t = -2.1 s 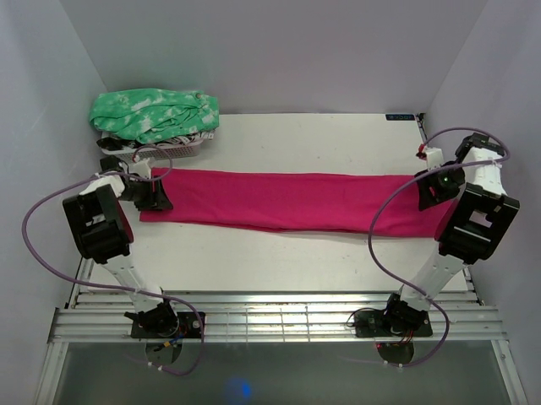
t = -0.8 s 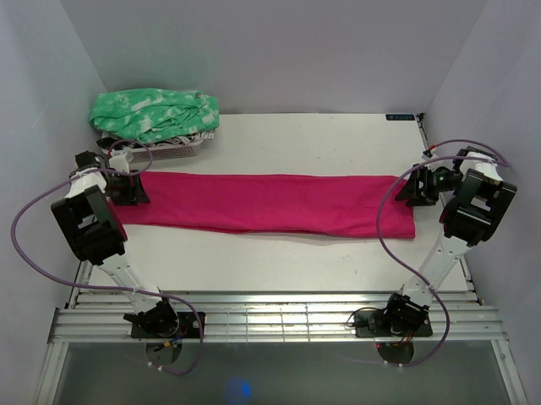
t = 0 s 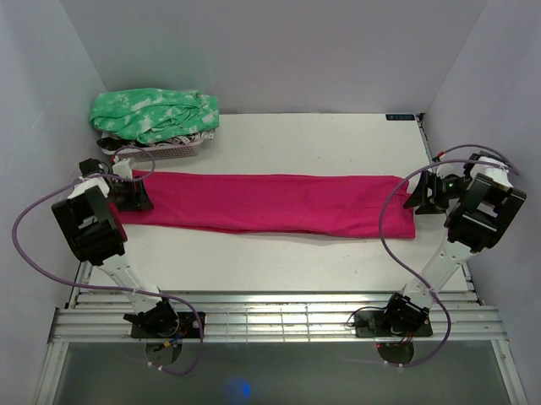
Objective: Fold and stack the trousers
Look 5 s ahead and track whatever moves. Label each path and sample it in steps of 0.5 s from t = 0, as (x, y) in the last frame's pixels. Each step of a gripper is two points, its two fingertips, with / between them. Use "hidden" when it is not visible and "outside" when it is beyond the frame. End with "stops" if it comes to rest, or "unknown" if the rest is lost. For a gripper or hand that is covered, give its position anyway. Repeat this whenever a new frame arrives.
pink trousers: (265, 204) (266, 202) (268, 203) (270, 209) (273, 211) (280, 209) (287, 208) (287, 208) (278, 204) (269, 201) (274, 200)
robot's left gripper: (142, 208)/(154, 206) (142, 208)/(154, 206) (142, 208)/(154, 205) (143, 208)/(154, 206) (145, 208)/(156, 205) (124, 211)/(137, 204) (126, 207)/(138, 202) (141, 202)/(148, 200) (150, 203)/(155, 200) (142, 186)/(142, 186) (156, 172)/(156, 172)
robot's right gripper: (404, 207)/(415, 213) (399, 216)/(407, 221) (413, 202)/(413, 202) (417, 235)/(417, 235) (419, 235)/(419, 235) (429, 229)/(429, 229) (439, 221)/(439, 221) (439, 221)/(439, 221) (438, 221)/(438, 221) (421, 219)/(421, 219) (407, 209)/(428, 206)

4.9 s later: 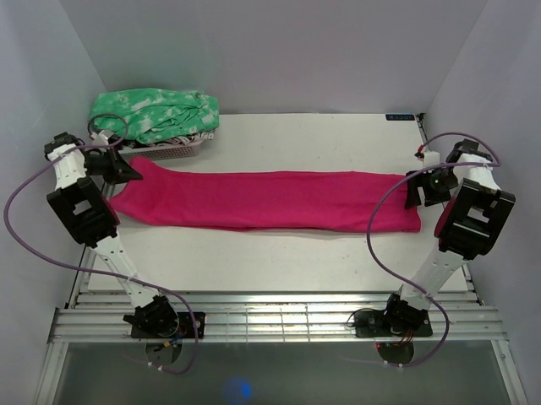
pink trousers: (267, 200) (292, 199) (306, 200) (309, 200) (309, 200) (309, 200) (309, 200) (309, 200) (309, 200) (309, 201) (301, 198)
robot's left gripper: (143, 177)/(143, 177) (201, 156)/(201, 156) (267, 168)/(267, 168) (283, 189)/(284, 189) (279, 183)/(294, 175) (186, 186)/(198, 177) (194, 208)/(201, 199) (207, 211)/(212, 201) (212, 206)/(216, 199) (216, 202)/(216, 202) (199, 173)/(199, 173)
robot's right gripper: (406, 208)/(425, 206) (402, 215)/(418, 216) (403, 216)/(405, 216) (402, 215)/(404, 216) (401, 215)/(403, 215) (404, 193)/(417, 192) (388, 183)/(393, 184) (300, 181)/(303, 180) (293, 217)/(294, 217) (292, 217)/(293, 218) (281, 213)/(289, 209)

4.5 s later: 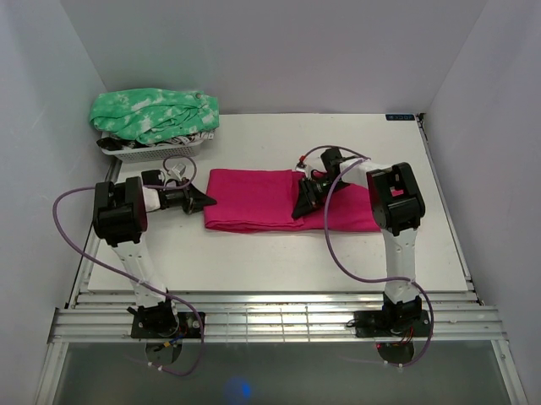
pink trousers: (309, 201) (301, 198) (292, 194) (298, 193) (301, 200) (303, 206) (302, 203) stops
robot's left gripper: (216, 202)/(216, 202) (197, 171)/(197, 171) (218, 158)/(218, 158) (258, 155)/(258, 155) (314, 169)/(314, 169) (336, 199)/(336, 199) (337, 194)/(346, 189) (278, 163)/(290, 162) (262, 193)/(275, 200) (265, 220)/(272, 224) (264, 217)/(273, 223)
robot's right gripper: (292, 218)/(293, 218) (285, 210)/(293, 206) (361, 194)/(374, 194) (359, 203)/(360, 204) (351, 208)/(351, 208) (344, 212)/(344, 212) (342, 210)/(347, 211) (358, 189)/(367, 194) (331, 203)/(338, 208) (344, 209)/(348, 210) (333, 208)/(344, 215)

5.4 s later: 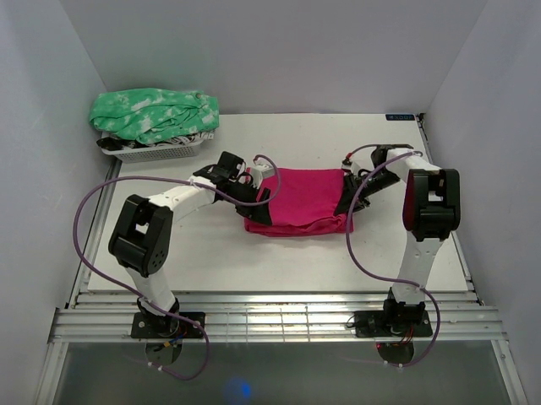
pink trousers: (298, 202) (300, 204) (300, 204) (305, 205) (308, 204) (313, 201) (355, 169) (374, 158) (374, 158) (388, 141) (389, 137)
robot's left gripper: (262, 218)/(271, 224) (259, 221)/(263, 222) (262, 204)/(267, 206) (254, 212)/(261, 210) (220, 176)/(233, 175) (211, 174)/(226, 173) (203, 176)/(218, 173) (203, 175)/(218, 173) (199, 174)/(216, 171) (195, 179)/(213, 176) (193, 180)/(212, 178)
robot's right gripper: (335, 215)/(335, 215) (338, 224)/(343, 227) (335, 193)/(345, 191) (320, 226)/(334, 221) (308, 205)/(327, 195) (297, 219)/(319, 211) (356, 174)/(378, 172) (359, 164)/(382, 163) (345, 196)/(368, 200) (360, 168)/(382, 172) (371, 161)/(393, 161)

